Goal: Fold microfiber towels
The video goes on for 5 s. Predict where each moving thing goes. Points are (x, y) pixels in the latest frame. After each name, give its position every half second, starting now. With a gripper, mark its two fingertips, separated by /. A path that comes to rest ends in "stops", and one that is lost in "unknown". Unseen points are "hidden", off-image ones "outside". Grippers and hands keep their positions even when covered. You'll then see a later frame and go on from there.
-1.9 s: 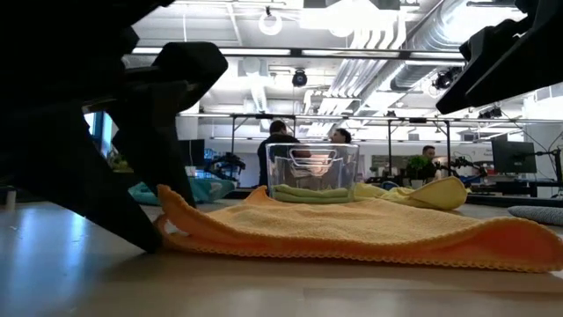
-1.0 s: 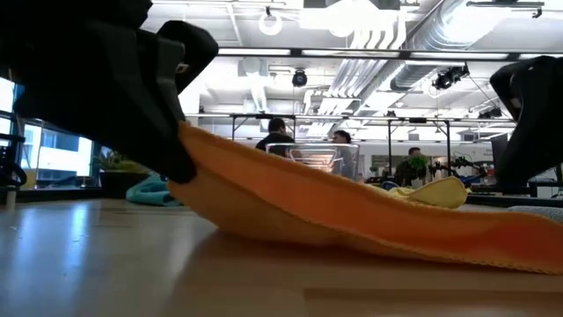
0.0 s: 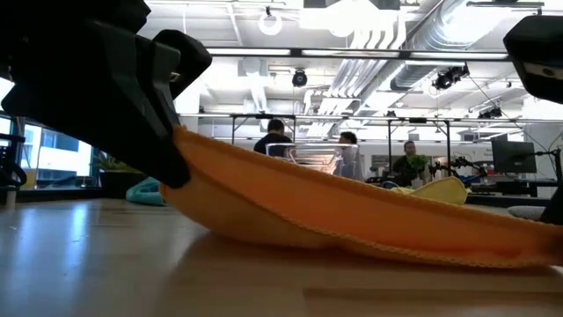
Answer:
orange microfiber towel: (350, 217) (346, 220) (345, 213) (349, 201) (360, 199) (371, 194) (371, 192) (354, 177) (331, 159) (301, 151) (279, 160)
robot's left gripper: (188, 176)/(188, 176) (182, 182)/(182, 182) (197, 176)/(197, 176) (240, 128)/(240, 128) (257, 135)/(257, 135) (257, 148)/(257, 148) (252, 151)/(252, 151) (218, 135)/(218, 135) (150, 98)/(150, 98) (85, 61)/(85, 61) (161, 110)/(161, 110)
robot's right gripper: (558, 268)/(537, 252) outside/(542, 252) outside/(493, 197) (538, 246)/(463, 195) (552, 286)/(483, 224) outside/(498, 225) (517, 234)/(498, 216) (499, 200)/(496, 197) (512, 187)/(508, 184) (537, 181)/(531, 178) (398, 126)/(397, 125)

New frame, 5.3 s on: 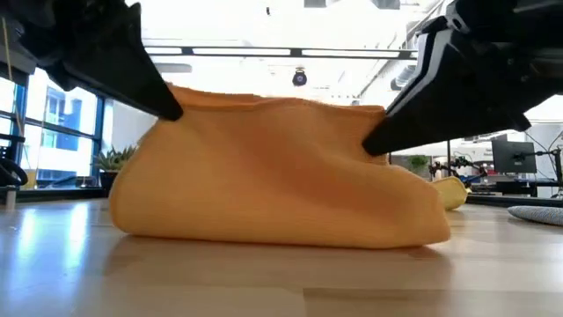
orange microfiber towel: (273, 173) (254, 177) (252, 186) (262, 188) (264, 198) (264, 207) (266, 207) (274, 206) (283, 206) stops
robot's left gripper: (178, 114)/(178, 114) (177, 123)/(177, 123) (188, 140)/(188, 140) (204, 143)/(204, 143) (206, 140)/(210, 143) (173, 125)/(177, 130) (189, 174)/(189, 174) (199, 187)/(199, 187) (200, 193)/(200, 193) (241, 190)/(241, 190) (229, 203)/(229, 203)
robot's right gripper: (368, 149)/(368, 148) (354, 155)/(354, 154) (338, 168)/(338, 167) (351, 171)/(352, 170) (349, 185)/(350, 184) (367, 174)/(374, 165) (366, 161)/(367, 161) (343, 203)/(343, 203) (354, 207)/(354, 207) stops

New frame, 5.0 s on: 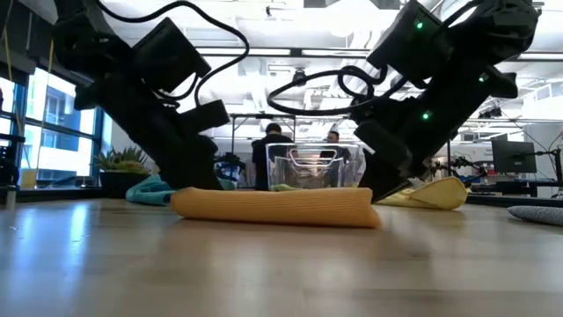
orange microfiber towel: (280, 206) (276, 206) (276, 206) (278, 205) (270, 204) (255, 206) stops
robot's left gripper: (229, 203)/(229, 203) (239, 168)/(239, 168) (207, 171)/(207, 171) (211, 205)/(211, 205) (180, 209)/(180, 209) (153, 192)/(153, 192) (201, 189)/(201, 189) (183, 203)/(183, 203) (208, 190)/(208, 190) (199, 210)/(199, 210) (203, 206)/(203, 206)
robot's right gripper: (352, 208)/(352, 208) (348, 185)/(348, 185) (357, 205)/(357, 205) (370, 216)/(370, 216) (385, 181)/(385, 181) (318, 190)/(318, 190) (322, 213)/(322, 213) (324, 214)/(324, 214) (324, 214)/(324, 214) (318, 168)/(318, 169) (300, 167)/(300, 168)

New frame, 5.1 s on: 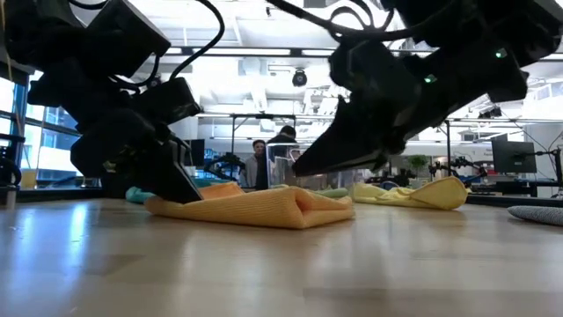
orange microfiber towel: (255, 206) (254, 208) (254, 209) (252, 212) (253, 213) (255, 213) (255, 212) (260, 211) (267, 210) (272, 209) (275, 210)
robot's left gripper: (203, 206)/(203, 206) (203, 207)/(203, 207) (222, 179)/(222, 179) (230, 187)/(230, 187) (221, 210)/(221, 210) (212, 206)/(212, 206) (221, 168)/(221, 168) (205, 203)/(205, 203) (199, 188)/(199, 188) (234, 165)/(234, 165) (212, 206)/(212, 206)
robot's right gripper: (292, 171)/(292, 172) (279, 216)/(279, 216) (290, 227)/(290, 227) (296, 234)/(296, 234) (315, 235)/(315, 235) (352, 172)/(348, 177) (351, 189)/(353, 190) (347, 211)/(347, 211) (339, 168)/(340, 169) (379, 177)/(377, 179) (360, 219)/(360, 219)

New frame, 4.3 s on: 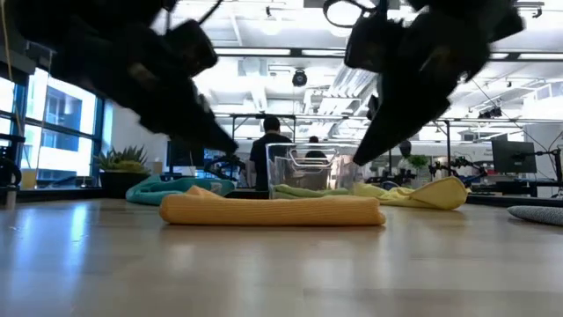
orange microfiber towel: (271, 209) (274, 209) (277, 210) (288, 212) (301, 214) (304, 214) (304, 214) (304, 214) (305, 211) (299, 210) (306, 198)
robot's left gripper: (235, 148)/(235, 148) (221, 192)/(221, 192) (201, 210)/(201, 210) (195, 207)/(195, 207) (223, 209)/(223, 209) (194, 212)/(194, 212) (199, 169)/(185, 172) (238, 193)/(208, 216) (232, 223)/(223, 234) (231, 212)/(230, 213) (250, 189)/(250, 189)
robot's right gripper: (357, 162)/(356, 163) (369, 207)/(367, 207) (368, 226)/(368, 225) (394, 197)/(393, 197) (402, 216)/(401, 215) (368, 209)/(368, 208) (385, 187)/(384, 186) (391, 184)/(390, 183) (398, 180)/(397, 179) (413, 161)/(392, 157) (408, 208)/(379, 172)

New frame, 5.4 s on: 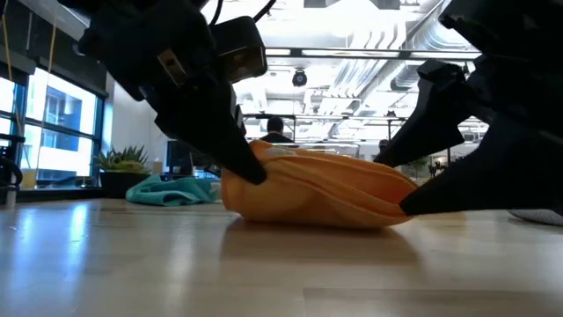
orange microfiber towel: (312, 188) (320, 184) (327, 180) (329, 178) (325, 181) (318, 182) (305, 175) (291, 169) (294, 175) (300, 185) (305, 195)
robot's left gripper: (262, 179)/(262, 179) (273, 166)/(273, 166) (282, 159)/(282, 159) (284, 155)/(284, 155) (279, 157)/(278, 153) (245, 110)/(231, 89) (229, 144)/(224, 140) (232, 195)/(232, 195) (232, 211)/(232, 211) (209, 202)/(209, 202) (206, 122)/(206, 122)
robot's right gripper: (400, 206)/(376, 166) (383, 188)/(370, 152) (394, 201)/(373, 162) (393, 207)/(375, 171) (383, 187)/(381, 183) (382, 167)/(382, 167) (355, 139)/(355, 139) (318, 136)/(318, 136) (329, 168)/(329, 168) (332, 175)/(332, 175) (329, 178)/(329, 178)

